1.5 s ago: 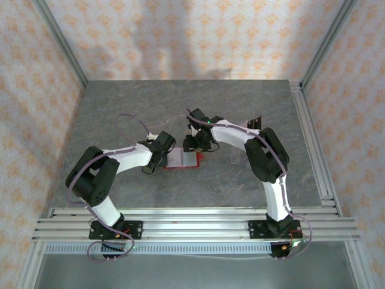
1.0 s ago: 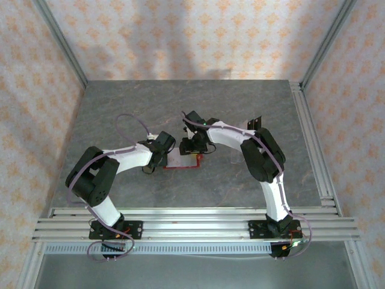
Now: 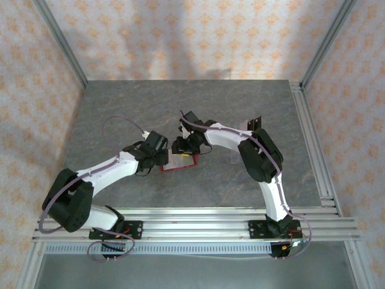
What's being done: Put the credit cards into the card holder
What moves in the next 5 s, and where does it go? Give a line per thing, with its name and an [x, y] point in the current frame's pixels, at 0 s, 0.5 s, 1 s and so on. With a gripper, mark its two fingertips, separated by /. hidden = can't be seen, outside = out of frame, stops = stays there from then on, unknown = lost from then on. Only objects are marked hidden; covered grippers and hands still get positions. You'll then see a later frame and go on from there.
robot's left gripper: [149, 156]/[163, 156] [160, 158]/[175, 160] [161, 162]/[176, 163] [159, 162]/[174, 163] [159, 161]/[173, 162] [148, 158]/[163, 158] [149, 162]/[164, 161] [151, 158]/[166, 157] stops
robot's right gripper: [174, 154]/[181, 154] [173, 153]/[181, 154] [173, 154]/[180, 154] [175, 145]/[183, 147] [175, 147]/[183, 149] [160, 154]/[168, 157] [179, 130]/[187, 133] [222, 120]/[231, 120] [238, 124]/[245, 124] [240, 128]/[247, 128] [241, 128]/[248, 128]

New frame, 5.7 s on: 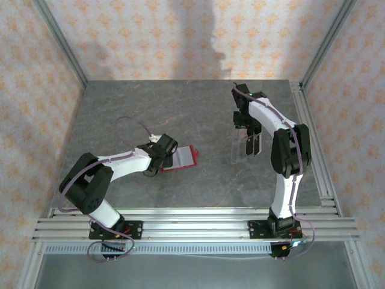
robot's right gripper: [242, 127]/[248, 127] [244, 127]/[246, 127] [243, 126]/[243, 126] [240, 125]/[245, 126] [241, 124]/[247, 125] [242, 124]/[248, 125] [242, 125]/[247, 125] [242, 126]/[245, 126] [242, 125]/[244, 125] [241, 124]/[241, 124] [235, 111]/[235, 111]

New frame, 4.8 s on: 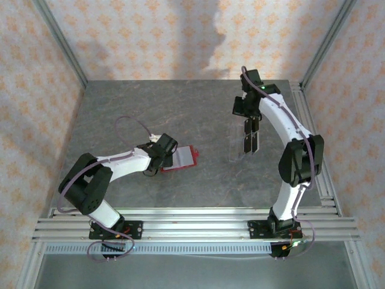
pink credit card: hidden [212, 129] [191, 144] [183, 150] [181, 153] [180, 153] [179, 154] [179, 155] stops
robot's right gripper: [240, 113]/[240, 113] [214, 127]/[214, 127] [191, 143]/[191, 143] [187, 150]/[187, 150] [184, 151]/[184, 151] [183, 151]/[183, 151] [182, 153]/[182, 153] [183, 155]/[183, 155] stops

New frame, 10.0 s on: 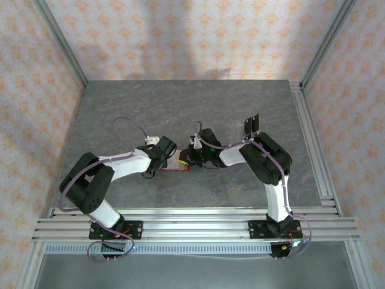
robot's right gripper: [178, 160]/[178, 160] [182, 162]/[182, 162] [180, 161]/[180, 161] [177, 161]/[177, 161] [177, 160]/[183, 163] [189, 158]/[189, 158] [189, 162]/[189, 162] [182, 161]/[182, 161] [183, 158]/[183, 158] [185, 160]/[185, 160] [183, 161]/[183, 161]

